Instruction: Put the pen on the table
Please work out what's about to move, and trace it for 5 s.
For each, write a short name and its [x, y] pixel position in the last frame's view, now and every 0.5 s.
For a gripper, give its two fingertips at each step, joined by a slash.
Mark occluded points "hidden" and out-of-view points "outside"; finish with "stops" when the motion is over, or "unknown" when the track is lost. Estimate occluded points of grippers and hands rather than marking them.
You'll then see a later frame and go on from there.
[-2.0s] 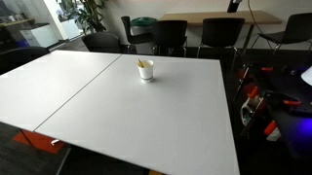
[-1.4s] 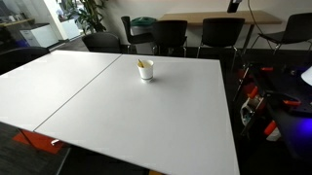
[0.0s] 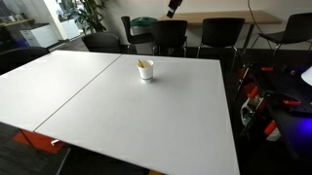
gripper: [175, 5]/[168, 16] [162, 20]/[155, 31] [162, 24]/[155, 34] [161, 30]/[154, 40] [164, 38]/[155, 46] [159, 40]/[152, 48] [150, 43]/[144, 50] [148, 50]/[142, 58] [147, 56]/[141, 63] [147, 57]/[143, 63] [144, 61]/[143, 63]

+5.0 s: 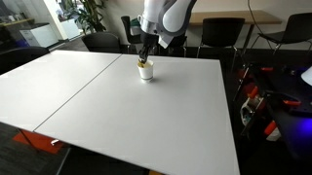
yellow pen: [144, 69] [144, 69] [144, 69] [144, 69] [144, 69] [143, 69] [143, 69] [142, 70] [141, 70] [141, 68] [143, 60]
gripper: [144, 61]/[143, 63] [145, 61]/[143, 64] [145, 61]/[143, 64] [145, 60]/[142, 63] [145, 62]/[143, 65] [145, 62]/[142, 65] [142, 63]/[140, 66] [140, 64]/[139, 66] [138, 65]/[137, 66] [136, 60]/[135, 61] [139, 52]/[138, 54]

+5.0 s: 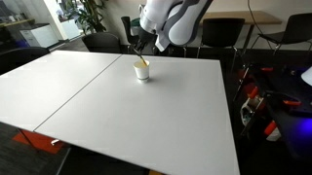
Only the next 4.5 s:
yellow pen: [143, 60] [144, 51] [138, 48] [139, 53] [141, 59] [142, 64] [145, 70] [147, 77] [146, 84] [147, 92]
gripper: [139, 52]/[138, 54] [140, 42]/[139, 44] [135, 37]/[133, 39] [123, 37]/[121, 38] [132, 54]/[131, 56] [137, 58]/[136, 60] [139, 66]/[138, 68] [141, 73]/[141, 75] [138, 76]/[139, 80] [134, 71]/[137, 80]

